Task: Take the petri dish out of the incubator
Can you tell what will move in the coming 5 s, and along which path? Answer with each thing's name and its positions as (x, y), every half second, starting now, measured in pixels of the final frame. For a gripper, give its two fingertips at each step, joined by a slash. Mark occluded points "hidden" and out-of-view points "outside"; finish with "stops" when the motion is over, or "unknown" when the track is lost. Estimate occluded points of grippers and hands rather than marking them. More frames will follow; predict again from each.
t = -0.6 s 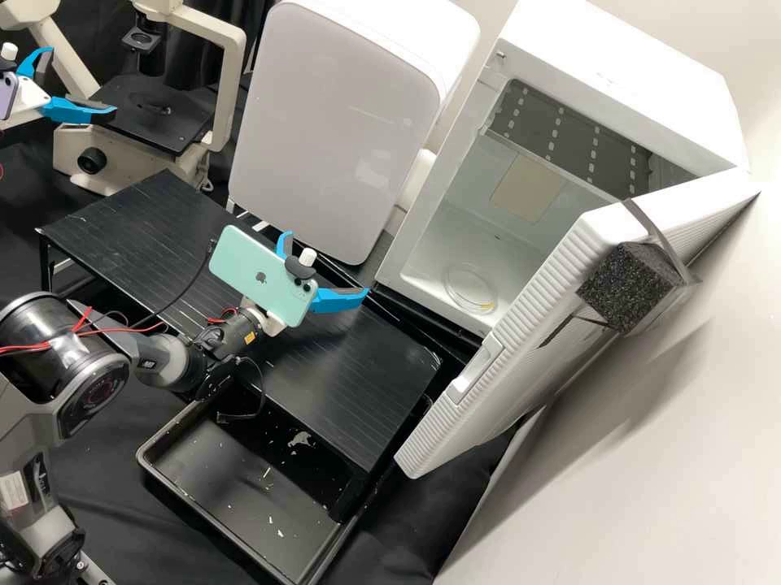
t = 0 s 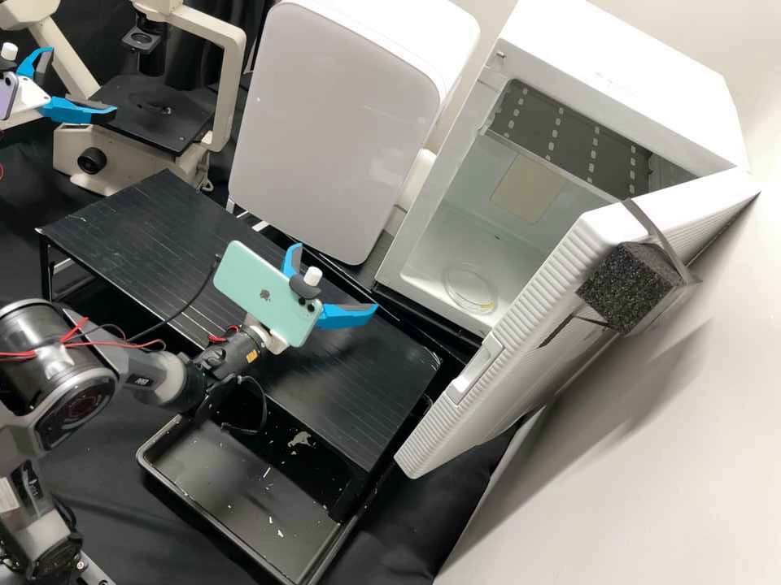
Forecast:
clear petri dish: (470, 289) (470, 289) (470, 289) (470, 289) (470, 289) (470, 289) (470, 288) (471, 287) (469, 287) (461, 289) (417, 287)
right gripper: (300, 244)/(377, 306) (358, 250)/(425, 324) (416, 257)/(474, 341) (432, 256)/(491, 333) (441, 257)/(495, 330) (447, 252)/(499, 323) (451, 251)/(501, 316) (453, 252)/(502, 309) (454, 254)/(501, 303) (446, 255)/(493, 303) (400, 253)/(452, 302)

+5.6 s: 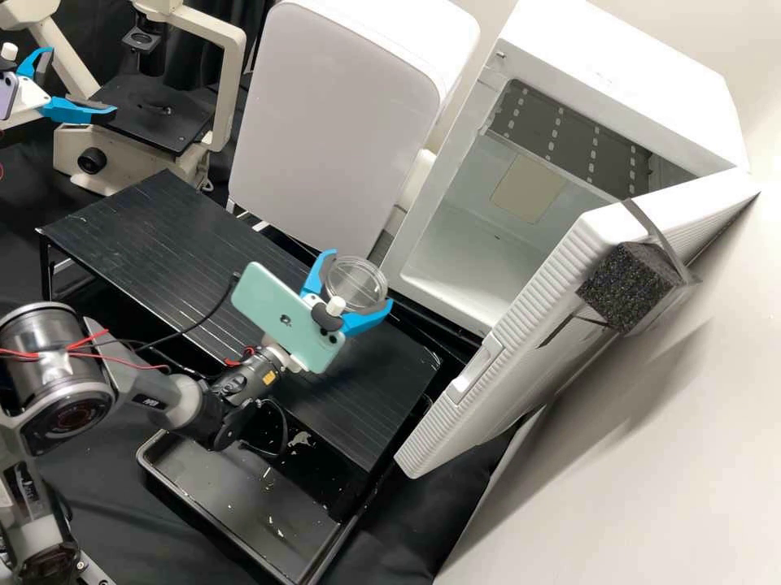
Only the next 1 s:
clear petri dish: (355, 284) (306, 285) (269, 296)
right gripper: (334, 250)/(392, 300) (283, 253)/(345, 295) (244, 266)/(309, 301)

